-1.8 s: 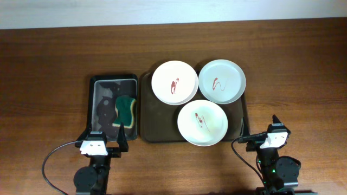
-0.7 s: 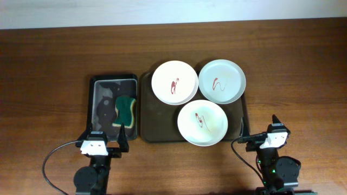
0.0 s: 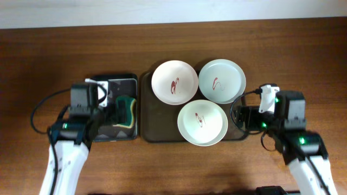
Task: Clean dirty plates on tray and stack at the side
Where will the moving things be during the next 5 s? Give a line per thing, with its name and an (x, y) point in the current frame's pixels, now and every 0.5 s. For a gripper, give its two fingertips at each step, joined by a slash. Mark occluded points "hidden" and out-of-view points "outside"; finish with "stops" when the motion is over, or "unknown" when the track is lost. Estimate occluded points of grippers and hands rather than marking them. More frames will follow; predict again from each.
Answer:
green and yellow sponge: (125, 112) (125, 112) (125, 112) (124, 116) (123, 120) (120, 113) (114, 89) (117, 98) (150, 106) (188, 113) (188, 114)
cream white plate: (203, 123) (203, 123) (203, 123) (203, 123) (203, 123) (196, 124) (195, 122) stops
robot's left gripper: (95, 108)/(124, 108) (112, 112)/(130, 111) (120, 110)/(132, 109) (127, 115)/(127, 115) (125, 123)/(125, 123) (121, 112)/(121, 112) (115, 92)/(115, 92) (112, 87)/(112, 87) (139, 108)/(139, 108) (198, 116)/(198, 116) (188, 119)/(188, 119)
robot's right gripper: (234, 109)/(260, 109) (228, 105)/(253, 106) (228, 105)/(252, 106) (228, 106)/(252, 106) (222, 119)/(234, 121) (216, 122)/(219, 122) stops

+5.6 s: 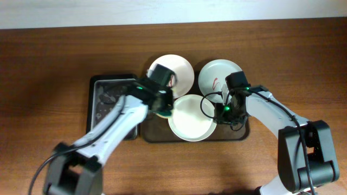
green and yellow sponge: (164, 107) (122, 114) (121, 115) (120, 114) stops
cream white plate: (192, 118) (194, 118) (207, 106) (203, 100) (203, 99) (203, 99) (203, 98) (228, 90) (274, 90) (283, 103) (284, 103)
robot's left gripper: (165, 103)/(165, 103) (122, 112)/(122, 112) (112, 113)/(130, 111) (121, 109)/(121, 109) (121, 123)/(121, 123) (107, 106)/(128, 104) (119, 107)/(119, 107) (112, 111)/(133, 108) stops
robot's right gripper: (214, 121)/(220, 121) (216, 122)/(217, 122) (232, 103)/(232, 103) (226, 96)/(226, 96) (227, 95)/(227, 95) (227, 95)/(227, 95) (227, 95)/(227, 95) (238, 80)/(238, 80) (313, 107)/(313, 107) (275, 84)/(287, 92) (189, 62)/(204, 56)

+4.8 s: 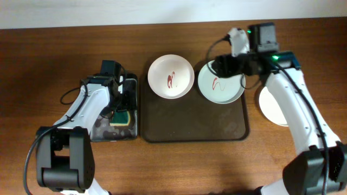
green and yellow sponge: (120, 112) (120, 112) (121, 112) (122, 112) (123, 112) hidden hidden hidden hidden (183, 108) (174, 106)
pale pink plate: (171, 76) (171, 76) (173, 89) (175, 102) (177, 110) stops
robot's left gripper: (112, 110)/(134, 107) (112, 110)/(134, 107) (112, 110)/(134, 107) (115, 117)/(132, 114) (117, 115)/(130, 113) (124, 113)/(124, 113) (109, 87)/(109, 87) (105, 85)/(105, 85) (122, 105)/(122, 105) (179, 105)/(179, 105) (170, 110)/(170, 110)
robot's right gripper: (213, 66)/(230, 62) (185, 74)/(194, 71) (196, 98)/(196, 98) (198, 108)/(199, 108) stops

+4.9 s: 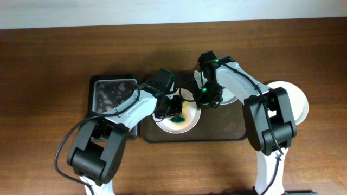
green and yellow sponge: (178, 111) (164, 100) (158, 101) (127, 106) (126, 116) (126, 114) (126, 112) stops
pale pink plate: (176, 110) (176, 108) (175, 108) (176, 111) (177, 112) (180, 109) (185, 104) (190, 98) (188, 83) (257, 79) (284, 103)
robot's left gripper: (179, 114)/(179, 114) (172, 103)/(172, 103) (164, 109)/(164, 109) (122, 105)/(122, 105) (119, 113)/(135, 113) (114, 121)/(133, 120) (122, 122)/(126, 122) (112, 123)/(136, 122) stops
robot's right gripper: (198, 109)/(200, 109) (198, 109)/(199, 109) (198, 110)/(199, 110) (199, 110)/(199, 110) (199, 110)/(199, 110) (199, 111)/(200, 111) (199, 111)/(200, 111) (214, 91)/(214, 91) (208, 79)/(208, 79) (290, 89)/(290, 89) (277, 85)/(291, 98)

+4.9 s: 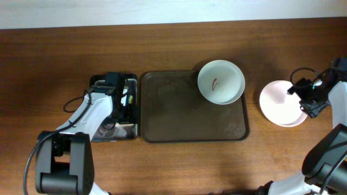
green and yellow sponge: (126, 110) (126, 110) (126, 110) (126, 110) (125, 111) (125, 105) hidden (115, 101) (146, 98) (182, 111) (173, 101)
pale blue plate: (221, 82) (221, 82) (197, 94) (187, 100) (187, 101) (187, 101) (187, 101) (187, 101) (180, 109) (177, 112) (176, 111)
robot's left gripper: (112, 122)/(137, 121) (112, 122)/(137, 121) (112, 122)/(137, 121) (112, 122)/(137, 121) (114, 106)/(136, 104) (126, 110)/(126, 110) (102, 83)/(102, 83) (101, 87)/(101, 87) (129, 101)/(129, 101) (185, 113)/(185, 113) (174, 101)/(175, 101)
robot's right gripper: (288, 93)/(302, 109) (227, 98)/(239, 102) (197, 115)/(207, 117) (205, 98)/(212, 98) (209, 101)/(209, 101) (209, 102)/(209, 102) (209, 102)/(209, 102) (209, 102)/(209, 102) (207, 106)/(208, 106) (199, 111)/(199, 111) (199, 111)/(199, 111)

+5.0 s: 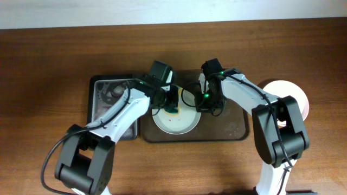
green and yellow sponge: (173, 101) (173, 115) (175, 111) (161, 111) (135, 112) (120, 113) (121, 112) stops
pale blue plate: (176, 111) (177, 112) (176, 112) (187, 112) (204, 113) (214, 112) (213, 109) hidden (249, 91) (285, 100) (284, 103)
robot's left gripper: (174, 101)/(175, 101) (169, 115)/(169, 115) (184, 113)/(184, 113) (158, 102)/(158, 102) (118, 106)/(118, 106) (119, 113)/(120, 113) (119, 114)/(120, 114) (120, 110)/(121, 110) (121, 107)/(121, 107) (114, 107)/(129, 106) (102, 128)/(129, 121)
robot's right gripper: (199, 111)/(199, 111) (199, 111)/(199, 111) (199, 112)/(199, 112) (196, 112)/(201, 112) (229, 92)/(229, 92) (236, 97)/(236, 97) (236, 98)/(236, 98) (245, 75)/(245, 75) (281, 93)/(281, 93) (294, 98)/(306, 109) (232, 113)/(257, 115)

